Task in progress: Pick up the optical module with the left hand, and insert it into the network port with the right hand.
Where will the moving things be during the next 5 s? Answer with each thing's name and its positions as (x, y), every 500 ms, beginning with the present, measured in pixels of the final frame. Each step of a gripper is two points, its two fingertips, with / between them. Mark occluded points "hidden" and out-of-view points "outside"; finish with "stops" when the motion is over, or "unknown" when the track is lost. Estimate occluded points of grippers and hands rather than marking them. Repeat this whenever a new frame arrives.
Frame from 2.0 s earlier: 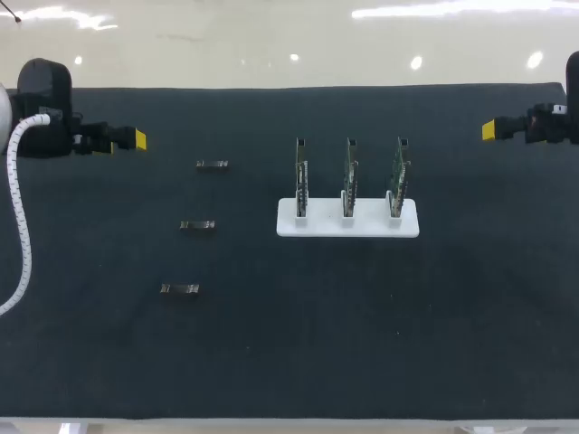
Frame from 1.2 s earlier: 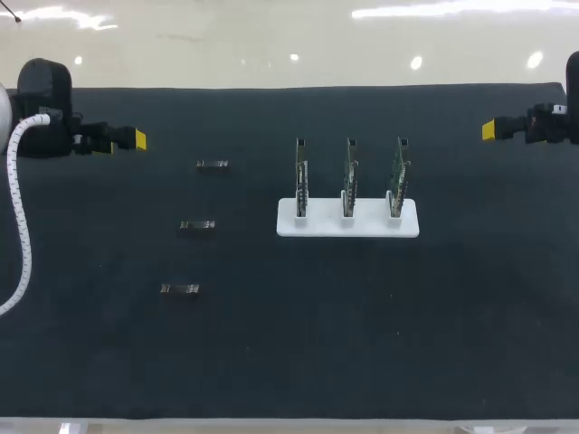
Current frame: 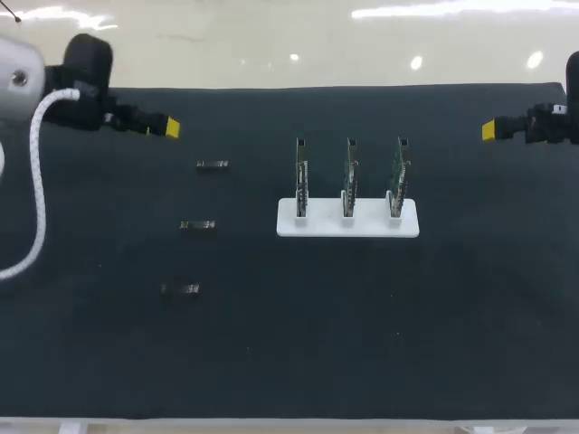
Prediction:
robot's left gripper: (143, 129)/(179, 133) (132, 139)/(149, 158) (107, 164)/(108, 195) (95, 172)/(94, 203) (86, 179)/(84, 210) (89, 181)/(88, 212) (90, 181)/(90, 212) (95, 195)/(87, 234) (129, 217)/(122, 261) (151, 239)/(144, 285) (164, 248)/(156, 294)
robot's right gripper: (487, 136)/(527, 139) (487, 136)/(527, 139) (486, 136)/(526, 139) (460, 158)/(492, 133) (449, 177)/(466, 129) (465, 163)/(475, 118) (472, 157)/(473, 118) stops

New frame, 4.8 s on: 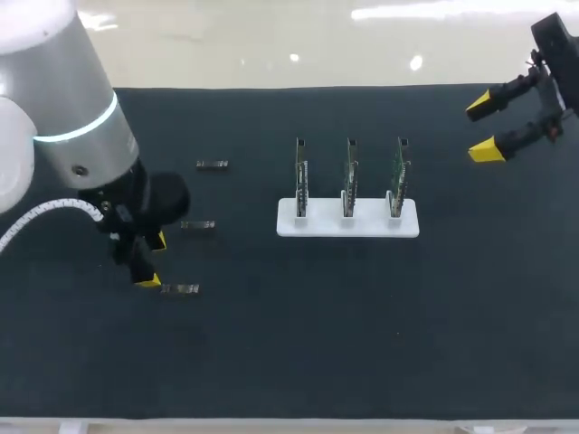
small metal optical module: (180, 289) (180, 289) (180, 289) (180, 289) (180, 284) (181, 259) (159, 187) (140, 123) (136, 95) (143, 95) (170, 96)
robot's left gripper: (160, 244)/(153, 289) (169, 257)/(161, 304) (167, 266)/(158, 312) (170, 270)/(162, 311) (167, 283)/(164, 302) (168, 257)/(165, 276) (148, 192)/(144, 211) (133, 128)/(129, 148) (136, 100)/(131, 119) (145, 101)/(141, 121) (174, 98)/(169, 119)

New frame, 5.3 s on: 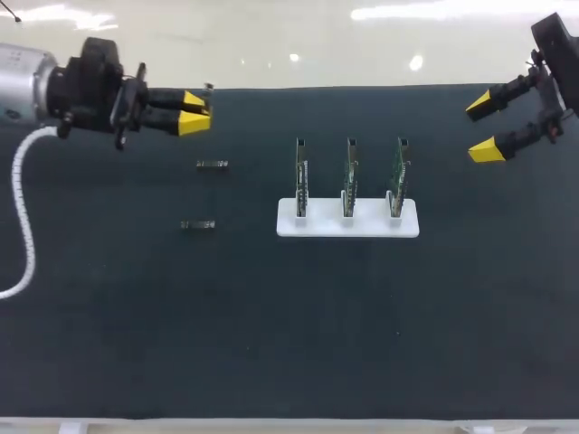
small metal optical module: (207, 99) (217, 100) (227, 101) (235, 101) stops
robot's left gripper: (211, 106)/(207, 126) (237, 108)/(234, 127) stops
robot's right gripper: (473, 155)/(471, 118) (473, 155)/(471, 118) (473, 155)/(471, 118) (473, 153)/(471, 115) (429, 126)/(425, 87) (340, 106)/(342, 69) (270, 112)/(282, 74) (237, 112)/(252, 72) (228, 104)/(237, 78) (228, 101)/(234, 83) (227, 94)/(230, 86)

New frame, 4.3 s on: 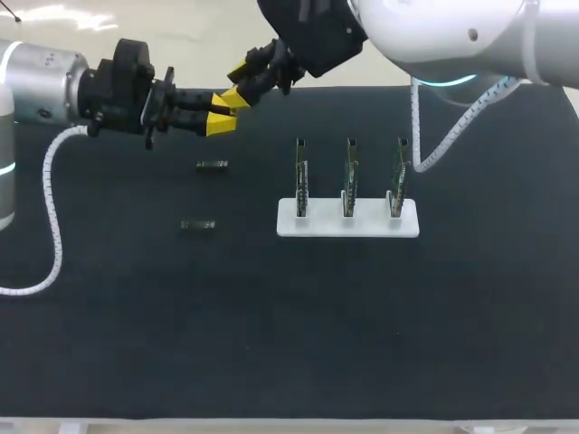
small metal optical module: (235, 101) (235, 101) (235, 101) (235, 102) (236, 104) (236, 106) (244, 109) (264, 113) (285, 118) (292, 120) (296, 122)
robot's left gripper: (237, 108)/(234, 127) (237, 108)/(234, 127) (237, 109)/(233, 127) (239, 100)/(232, 136) (229, 112)/(220, 156) (185, 131)/(169, 174) (150, 113)/(134, 154) stops
robot's right gripper: (228, 101)/(234, 83) (227, 100)/(232, 83) (227, 94)/(228, 87) (225, 94)/(227, 88) (226, 94)/(228, 88) (228, 97)/(230, 90) (233, 97)/(235, 91) (251, 98)/(253, 92) (280, 105)/(280, 99) (282, 114)/(283, 108) (291, 113)/(291, 107)

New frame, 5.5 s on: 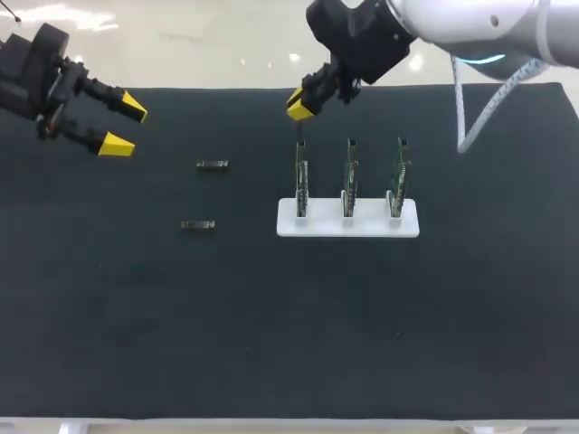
small metal optical module: (299, 124) (301, 127) (301, 128) (301, 129) (301, 131) (300, 132) (300, 132) (300, 133) (300, 136) (300, 143) (300, 148)
robot's right gripper: (293, 115)/(294, 109) (296, 118)/(296, 112) (297, 117)/(297, 111) (295, 117)/(296, 111) (295, 119)/(296, 113) (291, 121)/(294, 99) (294, 111)/(295, 103) (297, 113)/(297, 113) (300, 120)/(300, 119) (300, 127)/(300, 126) (299, 132)/(299, 132)

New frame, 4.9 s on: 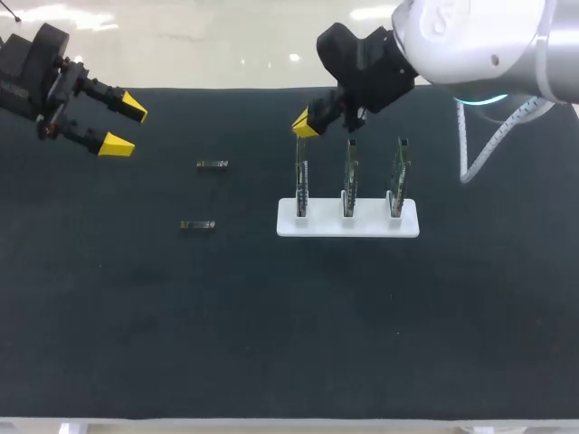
robot's left gripper: (146, 112)/(130, 154) (146, 112)/(130, 154) (146, 112)/(130, 154) (146, 112)/(130, 154) (146, 112)/(130, 154) (146, 112)/(130, 154) (146, 112)/(130, 154) (146, 112)/(130, 154) (142, 116)/(126, 158) (136, 141)/(125, 186) (151, 173)/(140, 215)
robot's right gripper: (299, 132)/(299, 132) (298, 134)/(298, 134) (297, 136)/(297, 136) (298, 120)/(298, 119) (327, 99)/(327, 99) (397, 86)/(397, 86) (438, 79)/(438, 79) (442, 92)/(437, 68) (444, 99)/(435, 61) stops

